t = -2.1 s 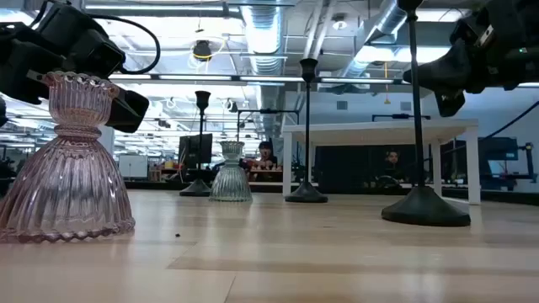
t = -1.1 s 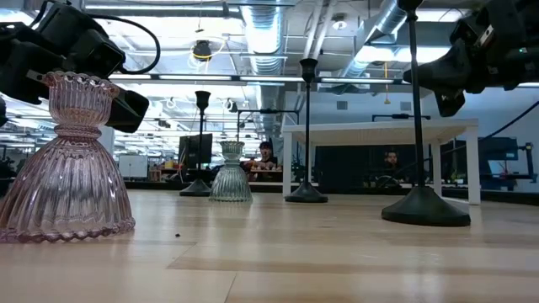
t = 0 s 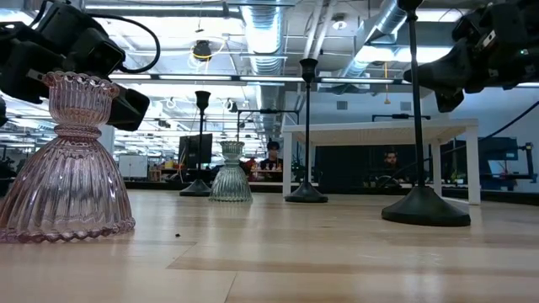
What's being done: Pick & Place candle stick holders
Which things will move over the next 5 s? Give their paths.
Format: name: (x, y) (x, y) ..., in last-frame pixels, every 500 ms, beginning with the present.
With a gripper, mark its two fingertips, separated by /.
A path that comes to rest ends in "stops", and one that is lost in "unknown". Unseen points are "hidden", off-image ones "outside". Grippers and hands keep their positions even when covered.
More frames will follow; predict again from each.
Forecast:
left gripper: (141, 114)/(127, 116) (144, 111)/(130, 113) (147, 101)/(134, 104) (151, 90)/(137, 94) (152, 88)/(138, 91) (152, 86)/(139, 90) (154, 82)/(142, 86) (159, 79)/(148, 81) (162, 80)/(153, 82) stops
right gripper: (403, 76)/(408, 78) (403, 76)/(408, 78) (403, 76)/(408, 78) (404, 75)/(408, 78) (405, 74)/(409, 76) (405, 71)/(409, 73) (404, 64)/(409, 67) (397, 57)/(402, 60) (371, 60)/(377, 63) (338, 77)/(344, 80) (317, 94)/(325, 98)

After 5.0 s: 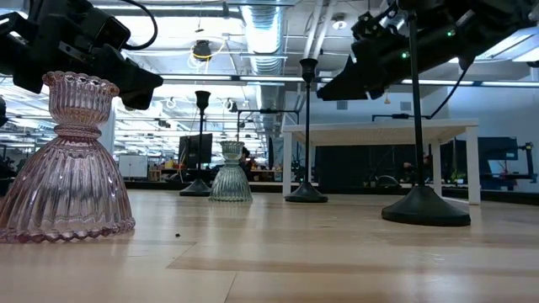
black metal candlestick holder: (307, 135) (307, 135) (308, 135) (308, 135) (311, 93) (313, 68) (320, 69) (324, 87) (322, 92) stops
left gripper: (163, 80)/(154, 82) (163, 80)/(154, 82) (163, 80)/(154, 82) (163, 80)/(154, 82) (163, 80)/(154, 82) (163, 80)/(154, 82) (163, 80)/(154, 82) (163, 84)/(154, 85) (163, 96)/(155, 97) (163, 99)/(155, 100) (163, 100)/(155, 101)
right gripper: (317, 94)/(325, 98) (312, 83)/(321, 90) (305, 89)/(315, 95) (302, 93)/(307, 94) (303, 51)/(308, 53) (307, 31)/(312, 33) (316, 39)/(321, 41) (321, 61)/(325, 62) (318, 69)/(322, 70) (318, 71)/(325, 73) (318, 55)/(329, 61)

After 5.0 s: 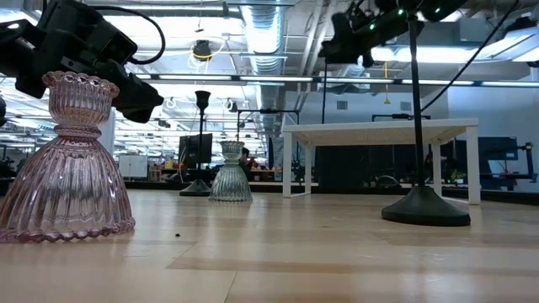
clear ribbed glass candle holder: (231, 173) (231, 173) (231, 173) (231, 173) (231, 173) (231, 173) (231, 173) (239, 173) (261, 173) (265, 173) (271, 173)
left gripper: (163, 100)/(155, 101) (163, 100)/(155, 101) (163, 102)/(155, 103) (166, 113)/(158, 114) (180, 135)/(172, 136) (199, 151)/(193, 151) (217, 157)/(213, 157) (229, 159)/(227, 159) (252, 165)/(250, 164) (243, 169)/(240, 167) (238, 173)/(235, 171)
right gripper: (318, 55)/(329, 61) (338, 14)/(351, 23) (367, 10)/(374, 20) (369, 39)/(377, 41) (365, 29)/(371, 32) (360, 38)/(365, 40) (353, 51)/(358, 54) (357, 50)/(362, 52) (361, 55)/(366, 57) stops

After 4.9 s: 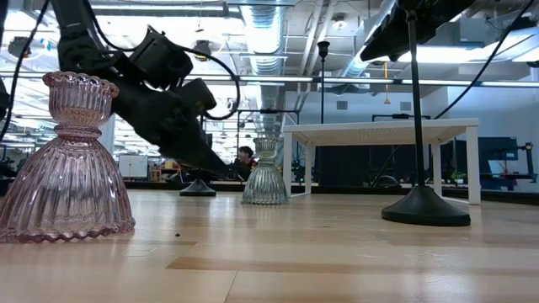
clear ribbed glass candle holder: (265, 173) (295, 174) (319, 175) (327, 175) stops
left gripper: (229, 172)/(227, 170) (273, 177)/(270, 175) (305, 181)/(303, 179) (317, 180)/(315, 178) (319, 175)/(317, 173) (314, 164)/(311, 163) (281, 140)/(278, 138) (258, 133)/(256, 131) (257, 135)/(254, 133) stops
right gripper: (360, 56)/(365, 59) (360, 56)/(365, 59) (361, 56)/(365, 59) (362, 58)/(367, 61) (365, 63)/(369, 65) (363, 75)/(368, 77) (347, 111)/(351, 113) (331, 124)/(336, 125) (330, 127)/(334, 129) (328, 131)/(332, 133) (325, 133)/(333, 137)

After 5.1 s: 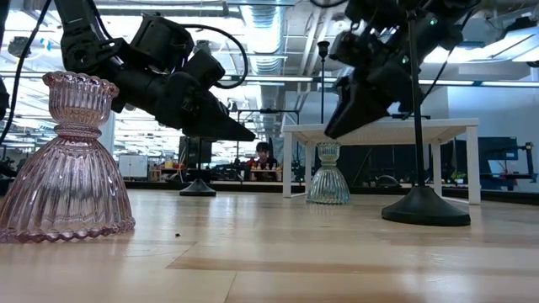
clear ribbed glass candle holder: (328, 175) (324, 175) (327, 173) (328, 113) (344, 93) (350, 98) (355, 108) (358, 112) stops
right gripper: (324, 134)/(334, 138) (318, 147)/(325, 151) (323, 140)/(329, 143) (327, 76)/(332, 78) (340, 63)/(345, 65) (347, 74)/(351, 75) (351, 86)/(355, 87) (353, 92)/(357, 94) (353, 94)/(357, 96) stops

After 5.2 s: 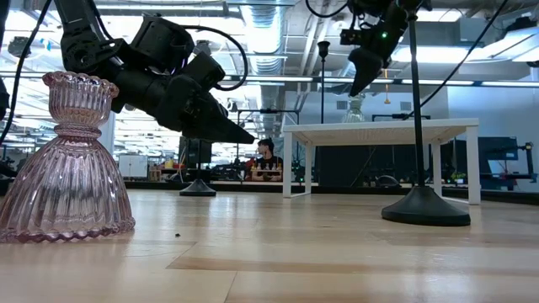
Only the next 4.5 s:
left gripper: (254, 141)/(252, 139) (254, 141)/(252, 139) (254, 141)/(252, 139) (255, 137)/(252, 136) (255, 134)/(252, 132) (253, 121)/(250, 120) (201, 125)/(198, 123) (190, 147)/(184, 146) (201, 158)/(185, 158) (210, 165)/(191, 164)
right gripper: (349, 94)/(353, 96) (345, 92)/(350, 93) (343, 92)/(350, 93) (359, 76)/(365, 77) (375, 60)/(380, 61) (389, 43)/(394, 45) (383, 27)/(389, 28) (381, 23)/(387, 25) (376, 20)/(382, 22) (372, 18)/(378, 20)

